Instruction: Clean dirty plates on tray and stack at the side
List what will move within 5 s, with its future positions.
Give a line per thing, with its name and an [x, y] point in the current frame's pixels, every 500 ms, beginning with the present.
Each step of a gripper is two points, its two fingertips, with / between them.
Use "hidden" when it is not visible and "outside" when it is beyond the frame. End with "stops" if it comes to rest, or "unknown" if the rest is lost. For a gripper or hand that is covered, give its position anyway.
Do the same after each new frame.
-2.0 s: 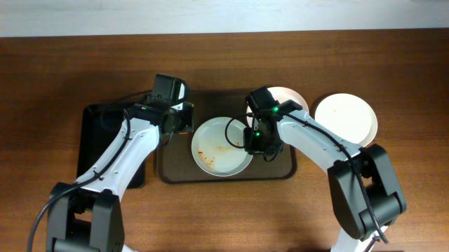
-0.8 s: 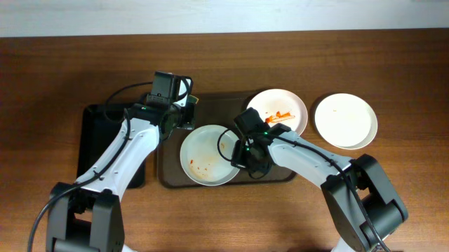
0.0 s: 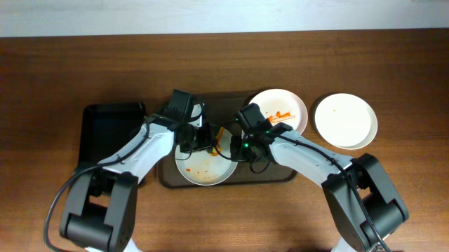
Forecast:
pale green plate: [207, 155] [207, 155] [208, 155] [208, 155] [209, 155] [209, 155] [209, 155] [209, 155] [206, 153] [207, 144] [215, 125]
green and yellow sponge: [215, 141] [203, 145] [198, 149] [218, 150] [201, 157] [201, 161] [207, 157] [198, 151] [173, 141] [156, 137] [154, 137]
robot's left gripper: [216, 143]/[216, 143] [214, 148]/[214, 148] [200, 151]/[200, 151] [223, 151]/[223, 151] [208, 152]/[208, 152] [196, 156]/[196, 156] [215, 164]/[215, 164] [191, 151]/[191, 151] [177, 136]/[177, 136] [156, 135]/[156, 135] [154, 135]/[154, 135]
robot's right gripper: [237, 154]/[237, 154] [238, 156]/[239, 156] [238, 156]/[239, 156] [239, 157]/[239, 157] [239, 157]/[239, 157] [239, 158]/[240, 158] [240, 158]/[240, 158] [240, 160]/[240, 160] [239, 158]/[239, 158] [235, 154]/[235, 154] [244, 119]/[244, 119]

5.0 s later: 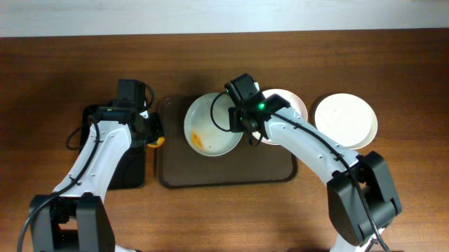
pale green plate: [215, 125] [210, 108] [217, 93] [216, 91] [241, 79] [289, 87] [340, 102] [348, 117] [347, 122] stops
pinkish white plate: [276, 117] [276, 117] [276, 117] [276, 117] [276, 117] [276, 117] [276, 117] [276, 117] [276, 117] [272, 118] [265, 119]
robot's right gripper: [244, 119]/[244, 119] [236, 100]/[236, 100] [243, 93]/[244, 93] [239, 93]/[239, 93] [259, 85]/[259, 85] [370, 82]/[370, 82] [382, 118]/[383, 118] [368, 123]/[382, 134] [312, 111]/[327, 115] [297, 117]/[307, 120] [297, 123]/[297, 124]

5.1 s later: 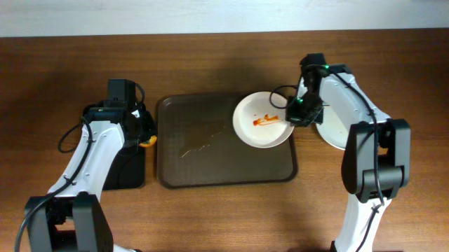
pinkish white plate: [264, 120] [229, 128] [214, 135] stops
green and yellow sponge: [147, 137] [148, 137] [188, 130] [213, 129] [224, 132] [212, 133] [207, 129] [214, 139] [216, 141] [218, 143] [218, 144]
robot's left gripper: [146, 134]/[146, 134] [146, 134]/[146, 134] [190, 130]/[190, 130] [222, 132]/[222, 132] [229, 134]/[229, 134] [206, 136]/[206, 136] [206, 127]/[206, 127] [211, 137]/[211, 137] [211, 135]/[212, 136] [208, 133]/[210, 135] [208, 133]/[211, 136]
robot's right gripper: [292, 125]/[292, 125] [258, 130]/[258, 130] [242, 140]/[243, 141] stops

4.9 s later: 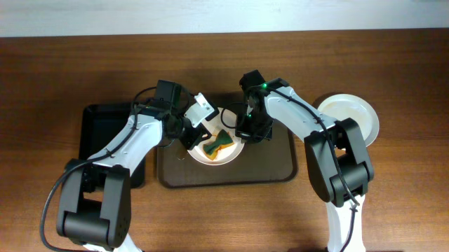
pinkish white plate: [215, 136] [215, 136] [215, 136] [212, 142] [209, 151] [211, 149] stops
green and yellow sponge: [218, 144] [218, 144] [218, 144] [214, 151] [208, 162] [209, 165] [209, 165] [209, 165] [209, 165] [211, 163] [218, 143]
robot's left gripper: [208, 133]/[210, 136] [208, 133]/[211, 137] [184, 127]/[192, 130] [177, 132]/[184, 134] [186, 138]/[186, 138] stops
robot's right gripper: [243, 142]/[243, 142] [243, 142]/[243, 142] [243, 141]/[252, 143] [226, 127]/[239, 129] [218, 130]/[234, 135] [216, 151]/[229, 152] [220, 154]/[231, 153] [200, 157]/[218, 170] [197, 151]/[212, 170] [213, 163]/[213, 163] [225, 135]/[225, 135]

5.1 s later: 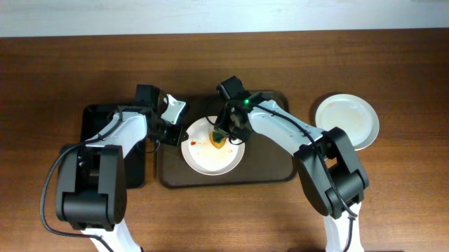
green and yellow sponge: [221, 137] [206, 140] [202, 140] [199, 140] [201, 149] [211, 158] [237, 156] [239, 145] [238, 137] [218, 142] [213, 145]
robot's left gripper: [188, 138]/[188, 138] [188, 138]/[188, 138] [188, 138]/[188, 138] [188, 139]/[188, 139] [188, 139]/[188, 139] [190, 139]/[190, 139] [195, 140]/[195, 140] [192, 140]/[192, 140] [189, 139]/[194, 140] [184, 127]/[193, 130] [199, 134]/[208, 137]
robot's right gripper: [225, 132]/[225, 133] [205, 136]/[205, 136] [205, 137]/[205, 137] [204, 137]/[204, 137] [197, 150]/[197, 151] [212, 155]/[212, 155] [243, 158]/[243, 158] [242, 134]/[243, 134] [243, 130]/[243, 130] [211, 138]/[224, 136] [255, 122]/[271, 125]

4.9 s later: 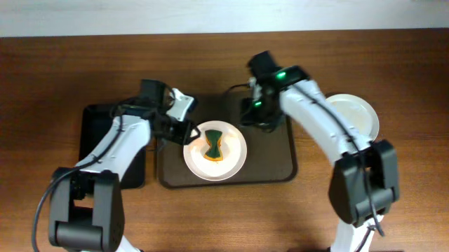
pinkish white plate: [215, 150] [215, 150] [215, 150] [215, 150] [215, 150] [215, 150] [215, 150] [216, 151] [223, 146] [236, 123] [241, 109]
green and yellow sponge: [213, 145] [213, 145] [213, 146] [213, 146] [170, 129] [127, 132] [123, 139] stops
robot's left gripper: [191, 132]/[199, 135] [212, 142]/[223, 146] [205, 141]/[216, 145] [214, 147]/[214, 147] [161, 119]/[161, 119] [119, 132]/[119, 132] [129, 126]/[146, 125] [161, 130]/[176, 132] [165, 133]/[179, 135] stops
robot's right gripper: [241, 125]/[256, 126] [263, 122]/[279, 125] [263, 123]/[279, 126] [263, 123]/[279, 126] [256, 134]/[271, 134] [245, 137]/[257, 136] [249, 149]/[260, 148] [244, 159]/[255, 158] [253, 147]/[253, 147] [269, 109]/[269, 109] [272, 92]/[272, 92]

